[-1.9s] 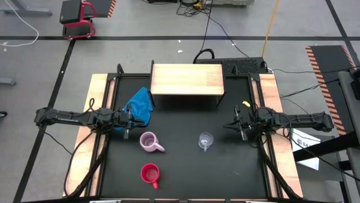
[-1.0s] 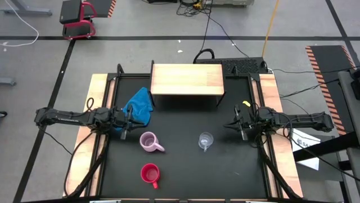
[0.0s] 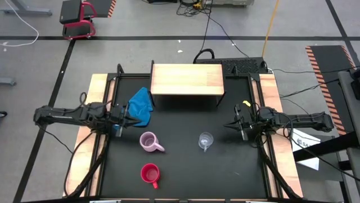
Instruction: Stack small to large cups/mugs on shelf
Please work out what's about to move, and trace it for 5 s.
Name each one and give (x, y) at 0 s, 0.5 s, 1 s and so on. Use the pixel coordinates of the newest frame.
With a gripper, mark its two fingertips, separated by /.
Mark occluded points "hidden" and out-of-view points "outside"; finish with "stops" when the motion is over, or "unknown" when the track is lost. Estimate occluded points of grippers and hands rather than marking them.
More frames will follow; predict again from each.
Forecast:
left gripper: (141, 122)/(141, 121) (148, 126)/(148, 124) (147, 130)/(148, 129) (146, 134)/(148, 133) (145, 134)/(146, 133) (146, 135)/(147, 134) (146, 135)/(147, 134) (146, 136)/(148, 132) (146, 139)/(150, 131) (147, 134)/(150, 126) (148, 137)/(151, 128)

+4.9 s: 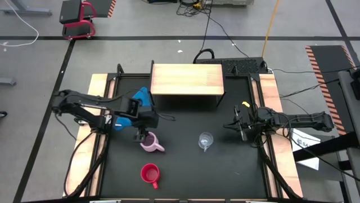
left gripper: (148, 136)/(151, 127) (148, 139)/(151, 130) (147, 140)/(150, 131) (147, 141)/(150, 132) (147, 141)/(150, 132) stops

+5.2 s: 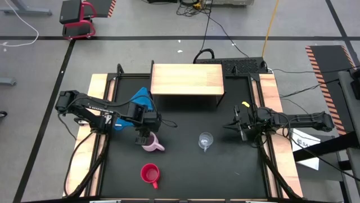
lavender ribbed mug: (150, 142) (149, 141) (153, 135) (162, 116) (165, 96) (165, 85) (164, 77) (162, 75) (163, 76) (162, 79) (162, 80)
left gripper: (148, 136)/(149, 134) (148, 136)/(148, 134) (151, 129)/(152, 127) (159, 110)/(159, 108) (161, 90)/(162, 88) (162, 79)/(162, 77) (160, 72)/(161, 70) (159, 69)/(160, 67) (159, 70)/(159, 68) (158, 72)/(159, 70) (159, 74)/(159, 72)

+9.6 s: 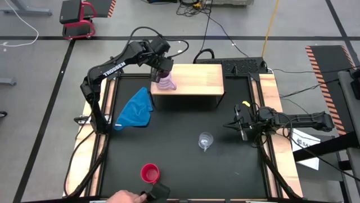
left gripper: (163, 74)/(163, 72) (161, 74)/(162, 72) (161, 74)/(162, 71) (161, 74)/(162, 69) (161, 74)/(161, 68) (161, 74)/(160, 67) (160, 75)/(158, 68) (154, 82)/(153, 76) (147, 89)/(148, 84) stops

